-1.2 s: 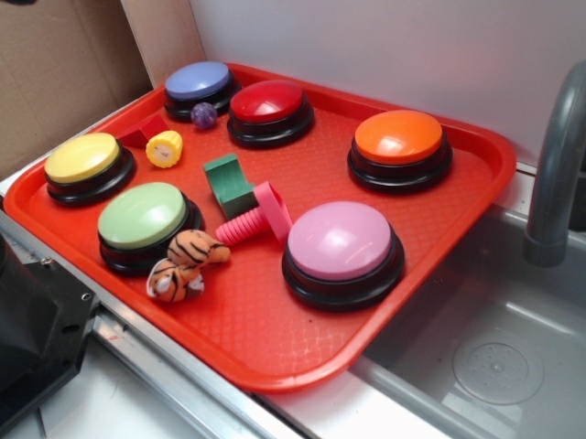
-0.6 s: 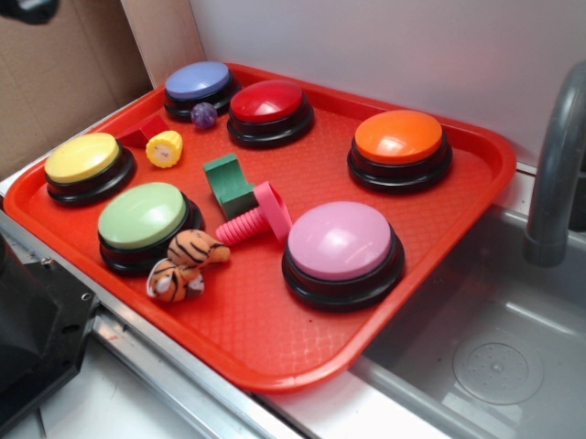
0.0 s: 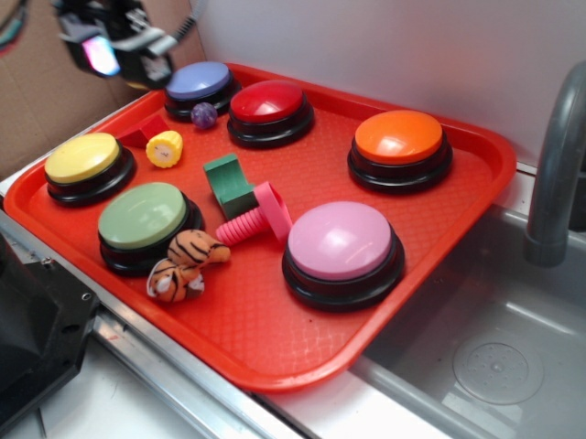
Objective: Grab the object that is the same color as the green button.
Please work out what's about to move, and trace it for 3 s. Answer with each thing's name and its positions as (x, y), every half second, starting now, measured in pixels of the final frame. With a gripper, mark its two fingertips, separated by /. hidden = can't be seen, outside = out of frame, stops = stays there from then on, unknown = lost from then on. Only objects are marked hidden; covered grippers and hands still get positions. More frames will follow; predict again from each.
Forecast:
green arch block: (230, 186) (230, 186) (231, 188) (233, 189) (241, 185) (238, 155) (212, 89)
robot's right gripper: (112, 75)/(156, 83) (179, 132)/(223, 146) (201, 164)/(243, 181) (213, 176)/(245, 189) (218, 179)/(239, 185) (204, 172)/(227, 173) (174, 109)/(200, 107)

